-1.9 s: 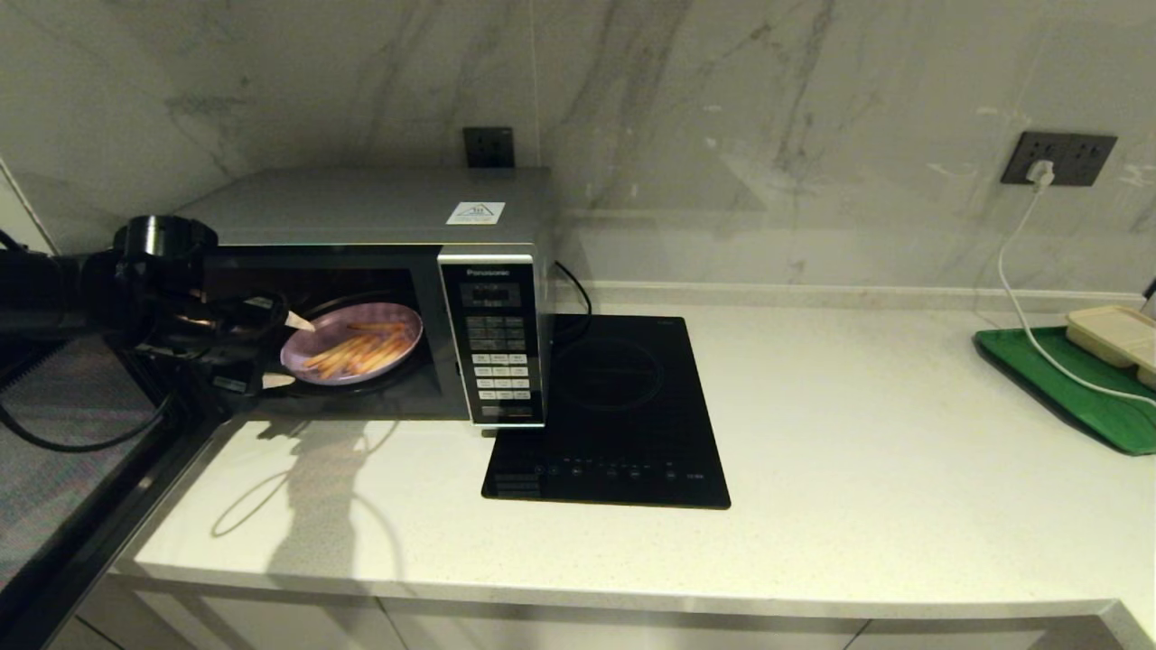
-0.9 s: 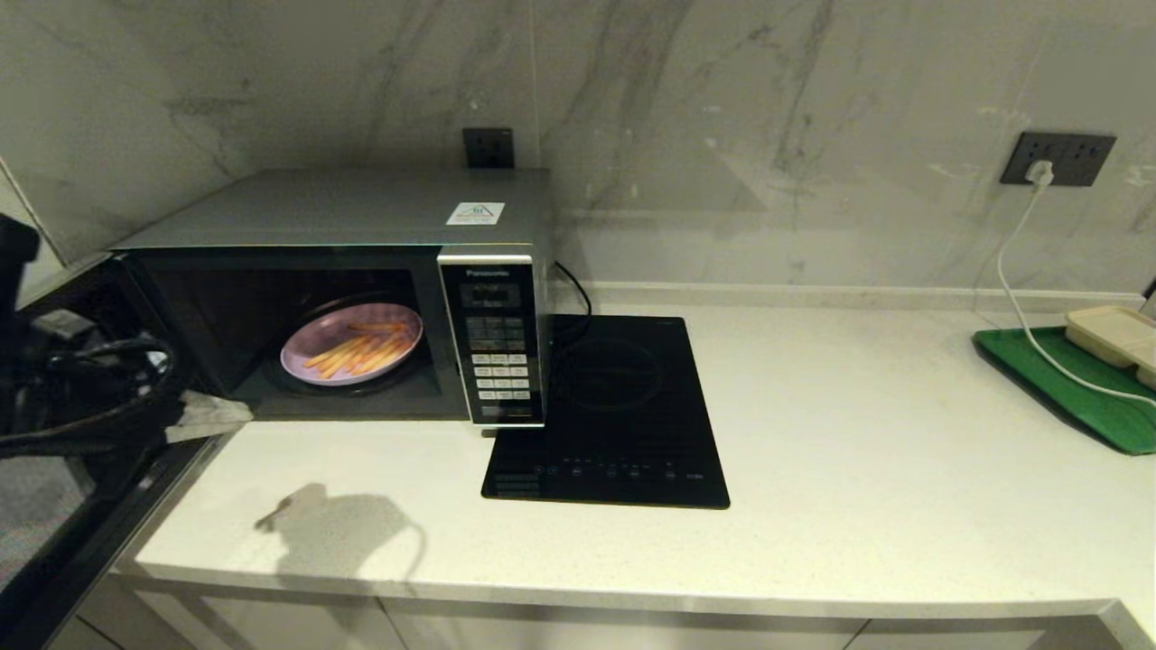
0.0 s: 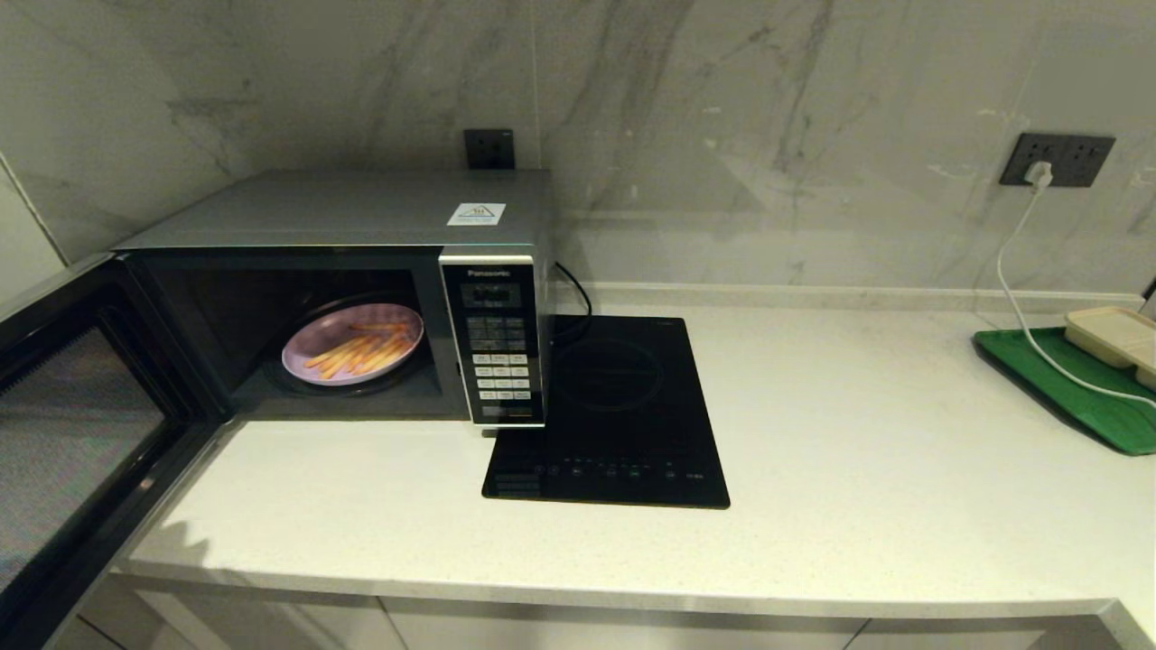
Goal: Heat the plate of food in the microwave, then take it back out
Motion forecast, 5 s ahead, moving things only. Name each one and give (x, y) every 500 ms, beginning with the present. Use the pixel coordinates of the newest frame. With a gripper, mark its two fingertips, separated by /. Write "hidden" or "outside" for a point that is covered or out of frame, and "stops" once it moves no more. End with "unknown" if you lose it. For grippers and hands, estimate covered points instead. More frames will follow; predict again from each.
microwave door: (63, 446) (63, 446) (63, 446) (72, 455) (90, 464) (165, 455) (222, 430) (258, 401) (287, 373) (287, 358) (284, 350)
robot's left gripper: outside outside outside outside outside (69, 439)/(72, 438) (167, 413)/(170, 412) (289, 376)/(291, 375) (347, 356)/(349, 355) (384, 335)/(387, 334) (407, 328)/(409, 328)

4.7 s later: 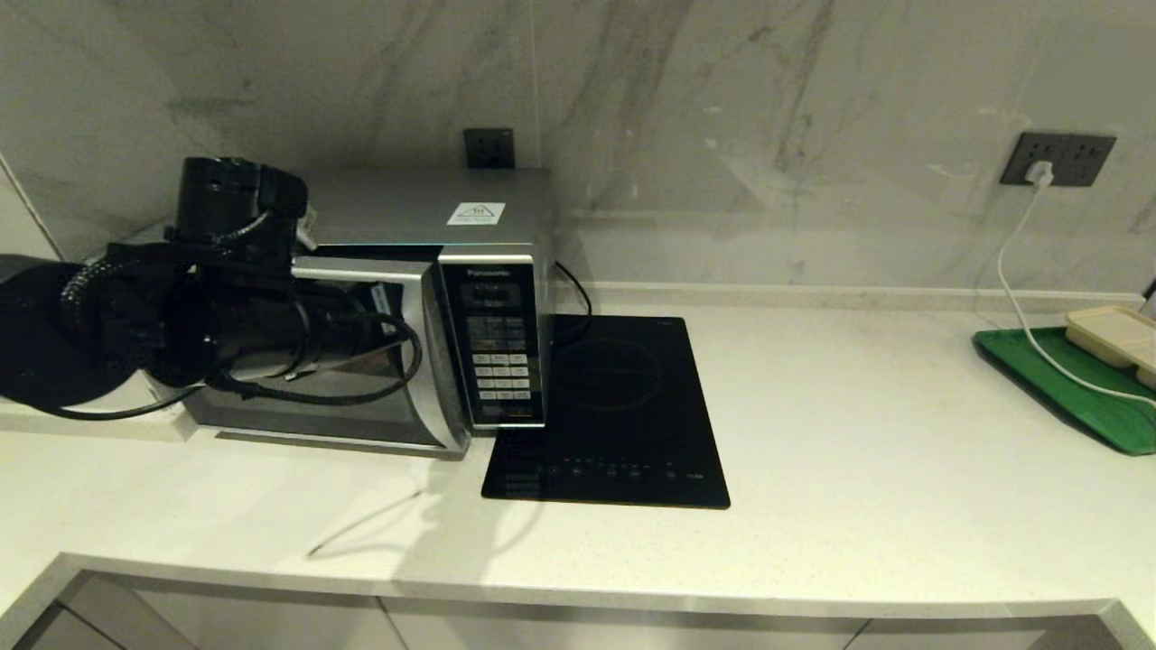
robot's left gripper: (391, 334)/(393, 333) (411, 328)/(414, 328) (416, 324)/(418, 324) (417, 323)/(419, 322) (418, 319)/(421, 319) (407, 416)/(409, 416) (433, 449)/(435, 450) (497, 460)/(499, 461) (511, 462)/(513, 463) (515, 449)/(517, 449) (519, 444)/(521, 445)

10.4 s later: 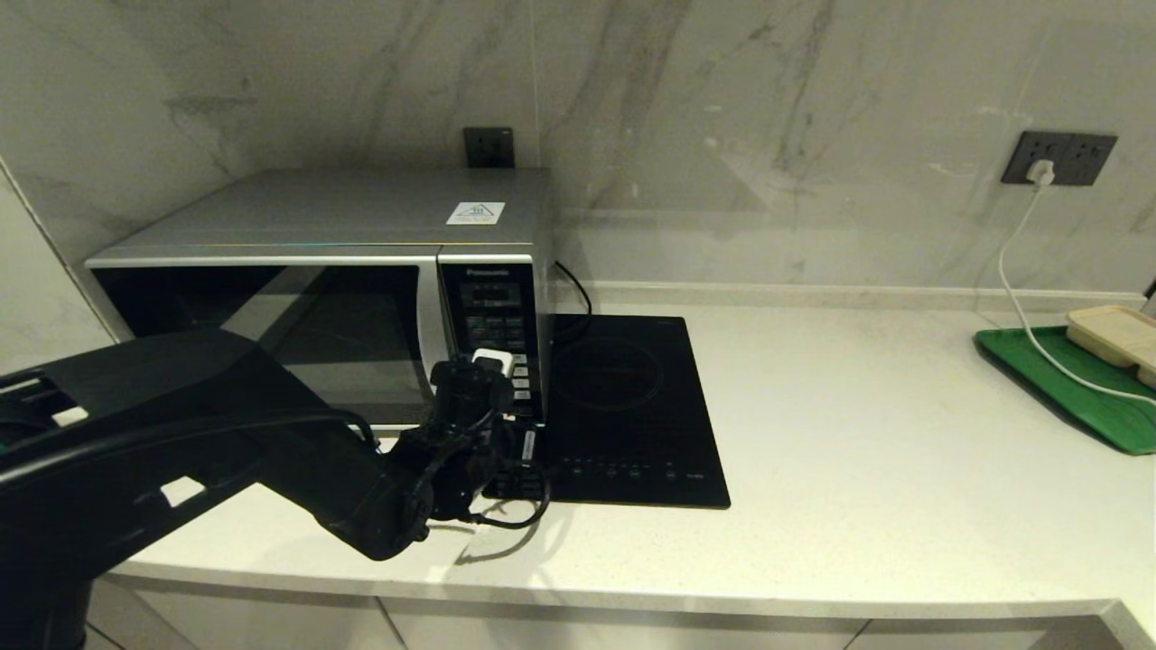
robot's left gripper: (505, 424)/(507, 424) (510, 420)/(512, 420) (516, 419)/(517, 420) (516, 420)/(518, 421) (518, 423)/(520, 423) (518, 424)/(519, 424) (518, 420)/(519, 420) (515, 426)/(517, 426) (486, 480)/(488, 481) (401, 459)/(403, 460) (22, 466)/(27, 466)

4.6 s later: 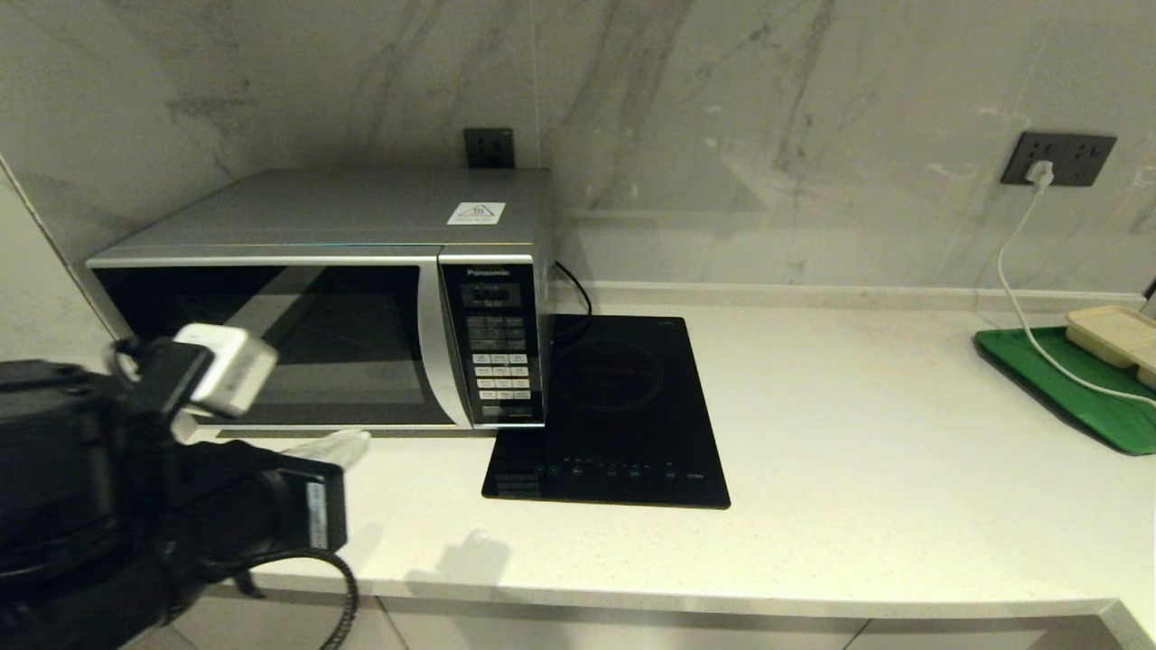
robot's left gripper: (353, 443)/(356, 444) outside outside outside outside outside outside outside (273, 492)/(274, 492) (331, 435)/(347, 424) (338, 440)/(353, 440)

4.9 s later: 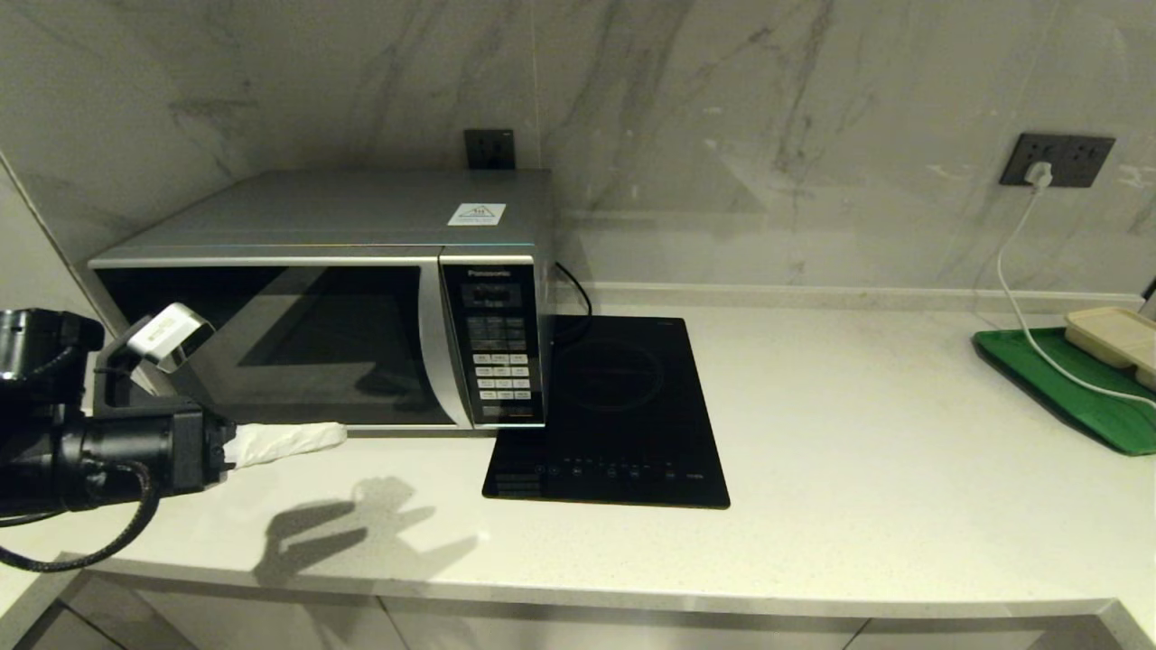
robot's left gripper: (335, 443)/(350, 441) (377, 414)/(393, 415) (415, 394)/(433, 397) (420, 384)/(441, 389) (438, 372)/(461, 381) (447, 379)/(469, 389) (449, 396)/(468, 402) (416, 421)/(430, 423) (413, 389)/(431, 397) (443, 369)/(466, 383) (456, 378)/(475, 388)

